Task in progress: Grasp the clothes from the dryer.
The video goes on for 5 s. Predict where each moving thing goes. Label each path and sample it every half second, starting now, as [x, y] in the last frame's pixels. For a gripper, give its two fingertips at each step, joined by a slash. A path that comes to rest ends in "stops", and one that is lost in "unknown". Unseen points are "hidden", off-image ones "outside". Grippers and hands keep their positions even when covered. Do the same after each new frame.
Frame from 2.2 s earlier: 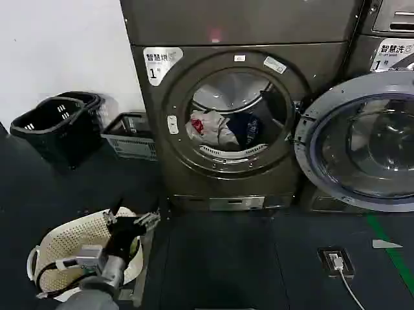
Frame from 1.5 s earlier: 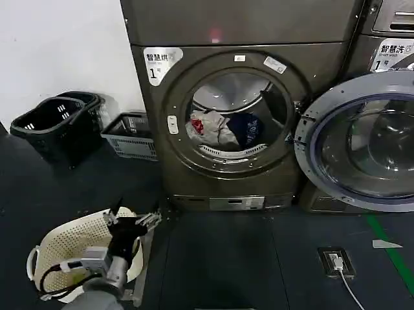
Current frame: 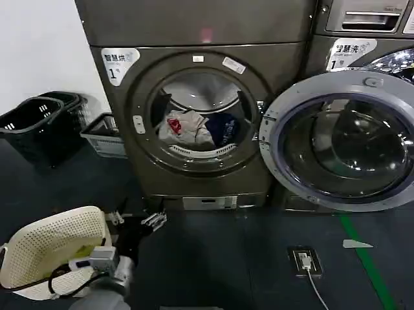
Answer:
beige garment with red print: [186, 130] [177, 130] [169, 129] [169, 130] [168, 136] [166, 144] [164, 152] [162, 161] [160, 170] [157, 181] [155, 190]
robot's left gripper: [130, 195]/[157, 196] [132, 192]/[159, 193] [132, 189]/[159, 191] [132, 188]/[160, 190] [131, 188]/[159, 190] [131, 187]/[159, 189] [130, 187]/[158, 188] [130, 186]/[158, 188] [129, 185]/[157, 186] [128, 183]/[156, 184] [140, 164]/[165, 166]

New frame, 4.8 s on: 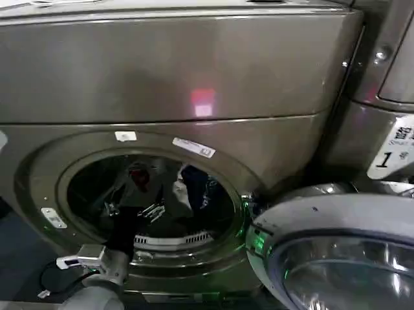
beige garment with red print: [155, 189] [155, 191] [155, 191] [155, 191] [155, 191] [155, 191] [155, 191] [155, 191] [155, 191] [158, 190] [164, 186]
robot's left gripper: [132, 175]/[158, 177] [150, 145]/[173, 147] [168, 132]/[187, 135] [189, 135]/[203, 144] [183, 153]/[187, 168] [163, 163]/[162, 179] [160, 174]/[158, 190] [161, 185]/[161, 186] [160, 185]/[160, 186] [175, 177]/[175, 177] [192, 153]/[192, 153]

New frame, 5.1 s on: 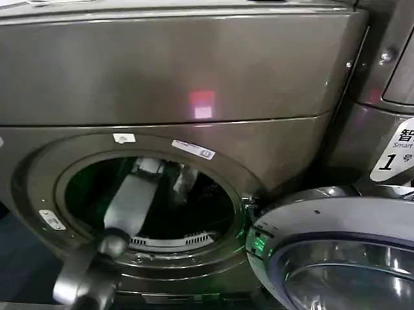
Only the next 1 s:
robot's left gripper: [193, 147]/[193, 147] [184, 128]/[184, 128] [169, 130]/[169, 130]

